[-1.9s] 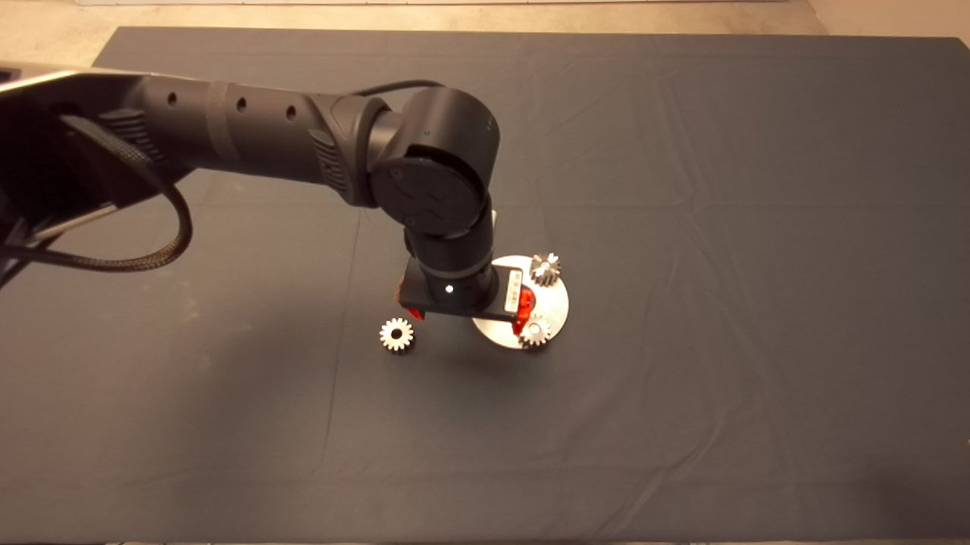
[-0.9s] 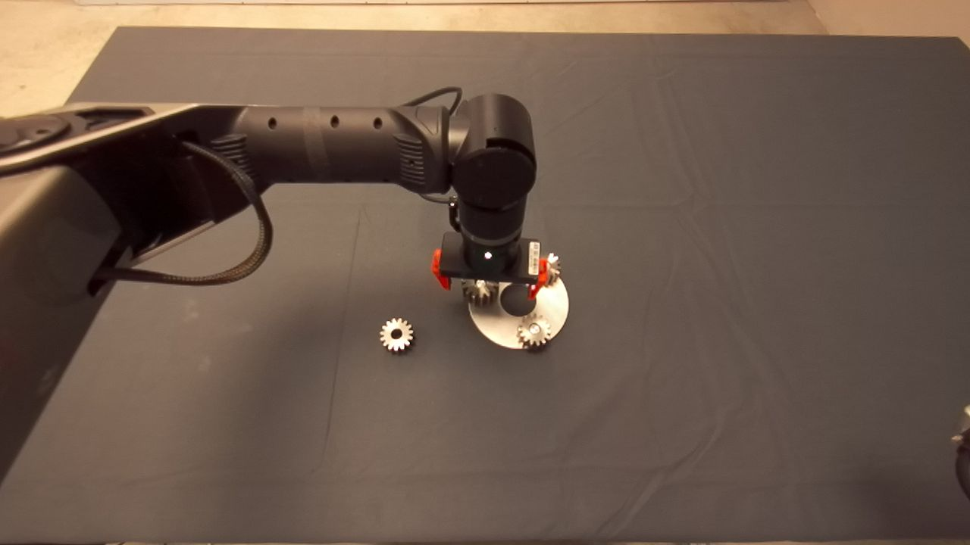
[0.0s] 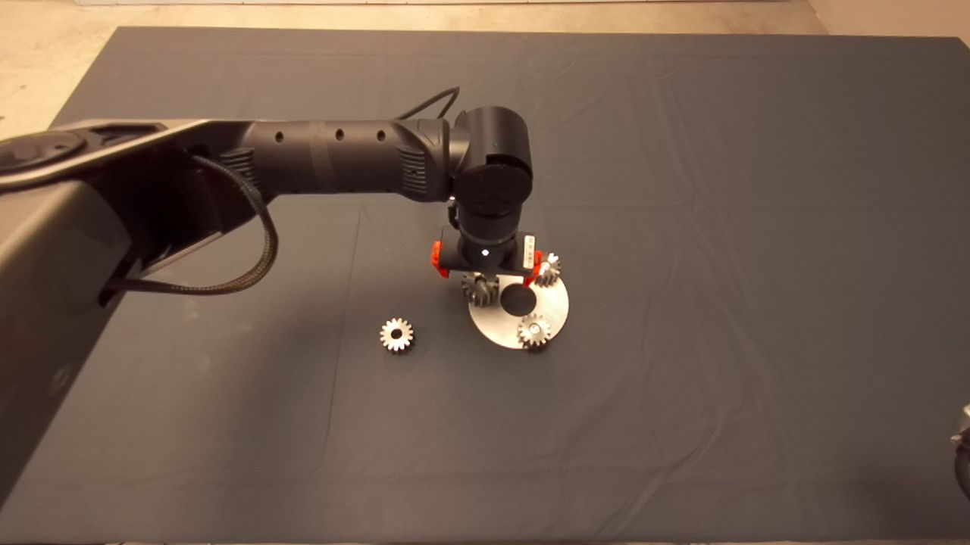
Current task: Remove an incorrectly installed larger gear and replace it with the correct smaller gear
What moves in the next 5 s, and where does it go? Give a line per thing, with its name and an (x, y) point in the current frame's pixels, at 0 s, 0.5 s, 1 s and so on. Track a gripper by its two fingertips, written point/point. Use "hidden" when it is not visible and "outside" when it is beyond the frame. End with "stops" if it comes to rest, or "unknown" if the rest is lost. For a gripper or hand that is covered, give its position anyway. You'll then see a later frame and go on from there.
larger steel gear: (480, 286) (480, 286) (480, 286) (480, 286) (480, 286) (480, 286) (480, 286) (480, 286) (479, 285) (466, 269) (433, 255)
round metal carrier plate with gears: (518, 303) (518, 303) (518, 303) (518, 303) (518, 303) (518, 303) (518, 303) (518, 303) (515, 301) (503, 291) (502, 291)
robot's left gripper: (457, 278)/(523, 282) (452, 287)/(516, 290) (451, 285)/(510, 287) (456, 287)/(507, 289) (461, 289)/(503, 291) (467, 290)/(500, 291) (466, 290)/(497, 290) (466, 290)/(495, 290) (466, 291)/(494, 291) (454, 274)/(483, 275) (453, 262)/(483, 262)

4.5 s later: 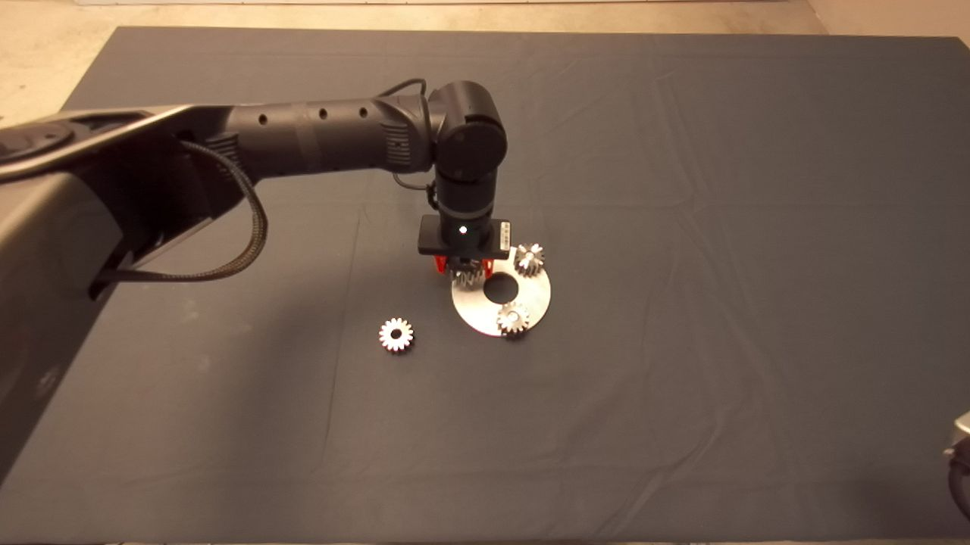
larger steel gear: (465, 268) (430, 254) (396, 243) (365, 245) (350, 252) (351, 263) (352, 272) hidden (352, 272) hidden hidden
robot's left gripper: (454, 272)/(483, 273) (453, 262)/(483, 263) (392, 253)/(421, 251) (367, 257)/(397, 254) (332, 257)/(365, 253) (327, 256)/(367, 251) (346, 271)/(387, 266) (371, 305)/(421, 296) (377, 313)/(431, 304) (360, 310)/(414, 299) (350, 336)/(403, 325)

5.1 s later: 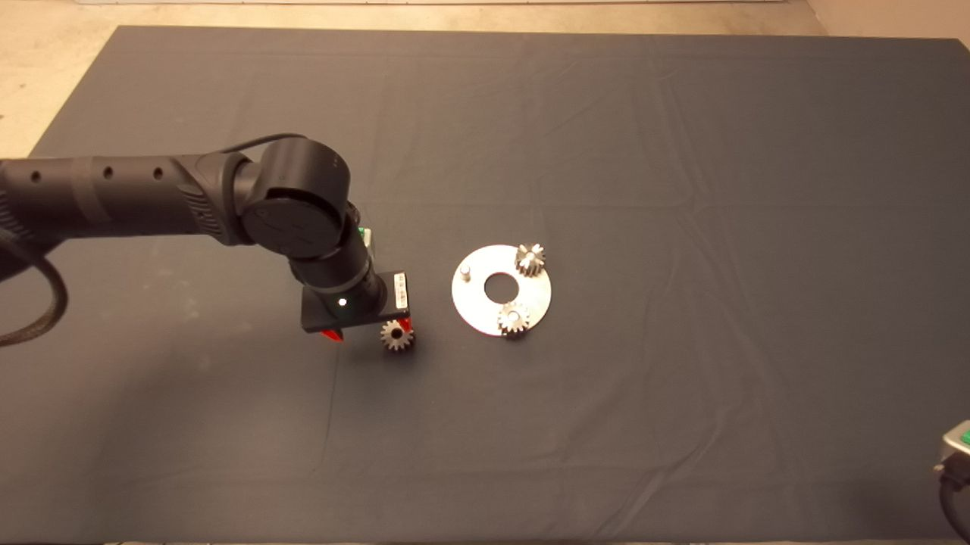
smaller steel gear: (397, 336) (397, 336) (397, 336) (397, 336) (397, 336) (397, 336) (397, 336) (396, 336) (394, 336) (393, 335) (399, 316)
robot's left gripper: (350, 338)/(403, 327) (352, 346)/(405, 335) (356, 339)/(407, 328) (374, 336)/(424, 326) (377, 334)/(427, 324) (376, 340)/(420, 331) (380, 339)/(415, 331) (385, 336)/(411, 331) (387, 336)/(409, 331) (387, 336)/(409, 332) (389, 297)/(411, 293)

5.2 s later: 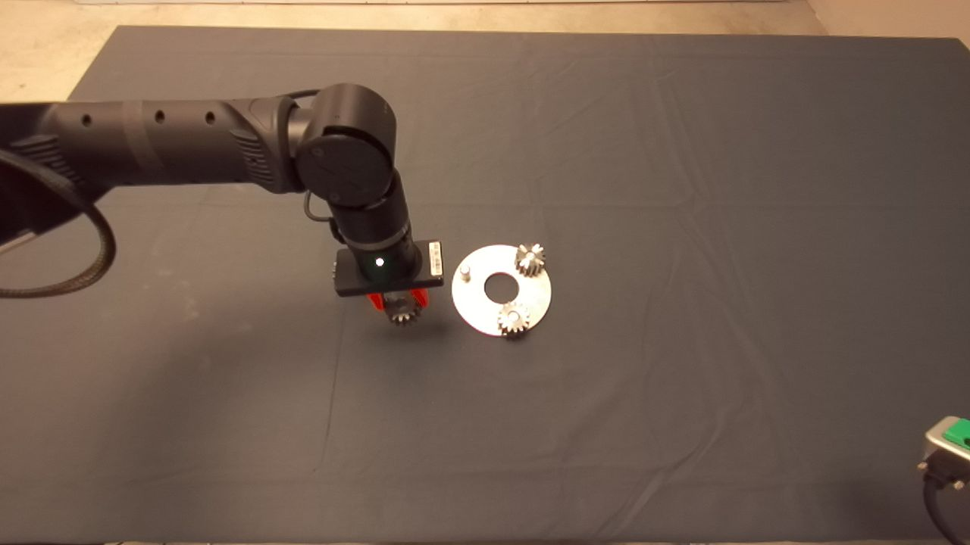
smaller steel gear: (402, 307) (415, 289) (429, 271) (442, 263) (452, 260) (457, 260) (457, 250) (459, 250) (461, 255) stops
robot's left gripper: (395, 307)/(418, 303) (413, 296)/(435, 292) (423, 273)/(444, 270) (438, 266)/(459, 263) (448, 264)/(468, 261) (452, 263)/(472, 261) (450, 258)/(470, 255) (453, 252)/(473, 251) (458, 260)/(478, 258) stops

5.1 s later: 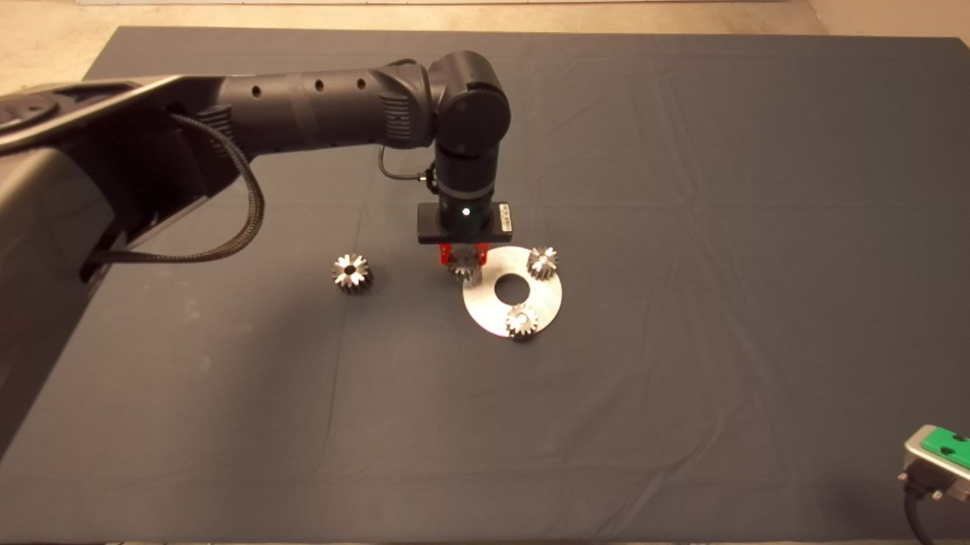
robot's left gripper: (458, 263)/(478, 262) (463, 267)/(482, 266) (467, 269)/(484, 268) (465, 262)/(479, 261) (465, 261)/(479, 260) (475, 260)/(489, 258) (478, 260)/(492, 258) (468, 263)/(481, 262) (467, 266)/(481, 264) (478, 264)/(491, 262) (476, 263)/(489, 261)

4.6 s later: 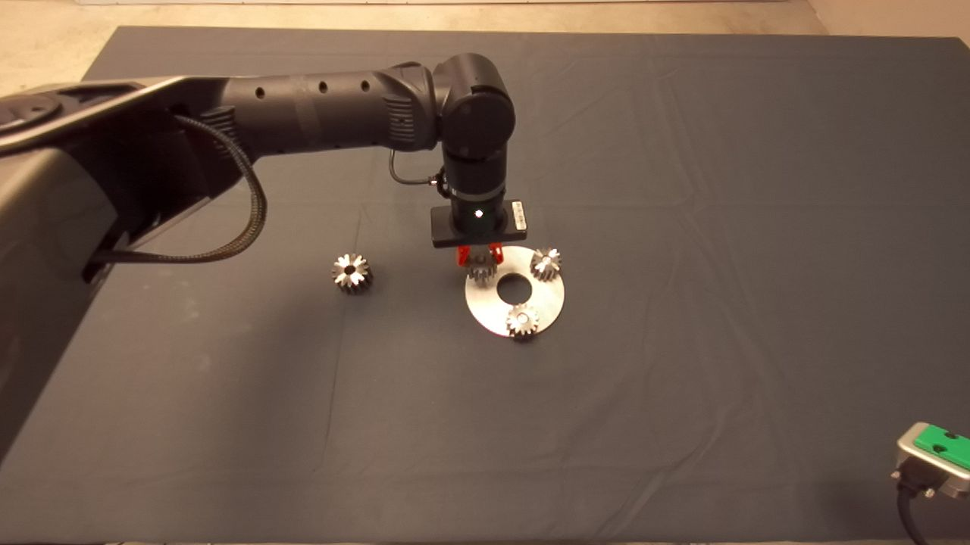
smaller steel gear: (480, 265) (477, 264) (473, 262) (480, 257) (481, 255) (474, 256) (478, 258) (480, 265) (480, 271) (478, 277) (477, 284)
robot's left gripper: (478, 264)/(492, 262) (472, 263)/(485, 261) (467, 260)/(481, 259) (477, 258)/(491, 256) (482, 253)/(495, 250) (470, 255)/(484, 253) (473, 257)/(486, 255) (477, 265)/(490, 263) (477, 270)/(490, 268) (474, 275)/(490, 273) (469, 288)/(492, 285)

